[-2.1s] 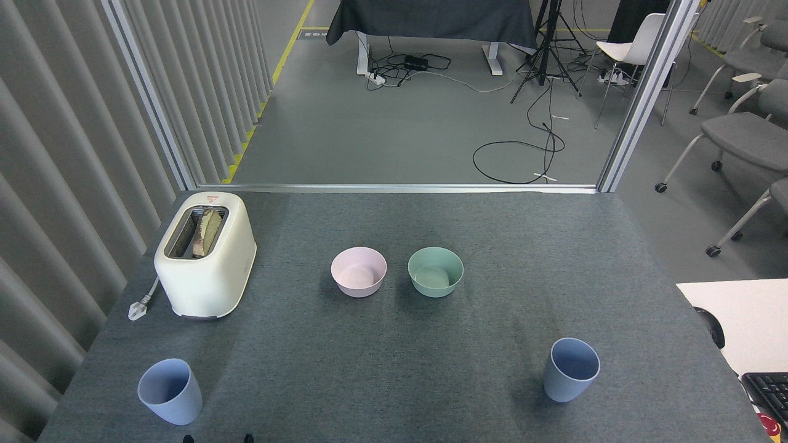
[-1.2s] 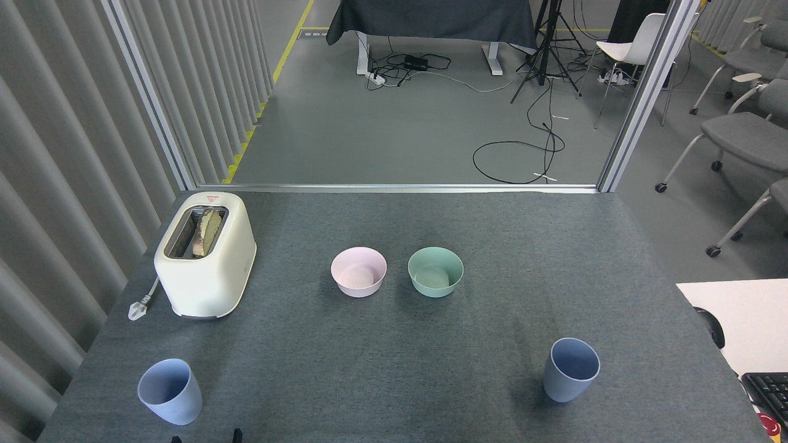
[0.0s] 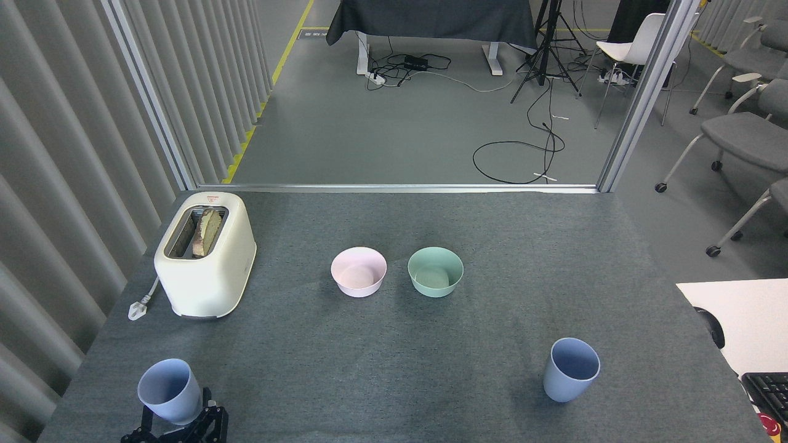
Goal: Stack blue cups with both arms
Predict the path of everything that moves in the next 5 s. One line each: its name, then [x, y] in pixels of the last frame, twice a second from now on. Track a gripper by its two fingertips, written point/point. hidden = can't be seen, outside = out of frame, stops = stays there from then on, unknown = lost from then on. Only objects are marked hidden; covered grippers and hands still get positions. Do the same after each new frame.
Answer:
blue cup: [170, 391] [174, 389] [254, 370] [359, 368] [375, 375] [375, 377] stops
left gripper: [148, 409]/[207, 391] [156, 398]/[202, 380] [235, 375]/[282, 368] [340, 369]/[383, 374] [355, 375]/[398, 381] [352, 380]/[400, 389] [349, 387]/[402, 402] [268, 425]/[325, 429] outside outside outside
right gripper: outside outside outside outside outside outside outside outside [552, 442]/[613, 442] [552, 406]/[610, 407] [540, 381]/[595, 382]

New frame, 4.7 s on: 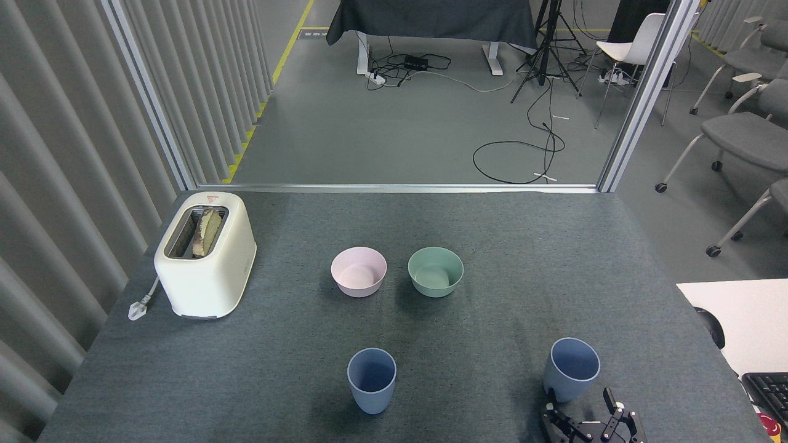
blue cup: [571, 369] [568, 368] [547, 358] [456, 312] [379, 326] [373, 343] [372, 351] [372, 360] stops
right gripper: [550, 393]/[607, 393] [532, 372]/[585, 373] [522, 364]/[568, 363] [434, 323]/[478, 314] [354, 339]/[401, 325] [347, 359]/[396, 343] [347, 367]/[396, 351] [346, 373]/[398, 351] [350, 348]/[408, 323] [434, 349]/[493, 333] outside

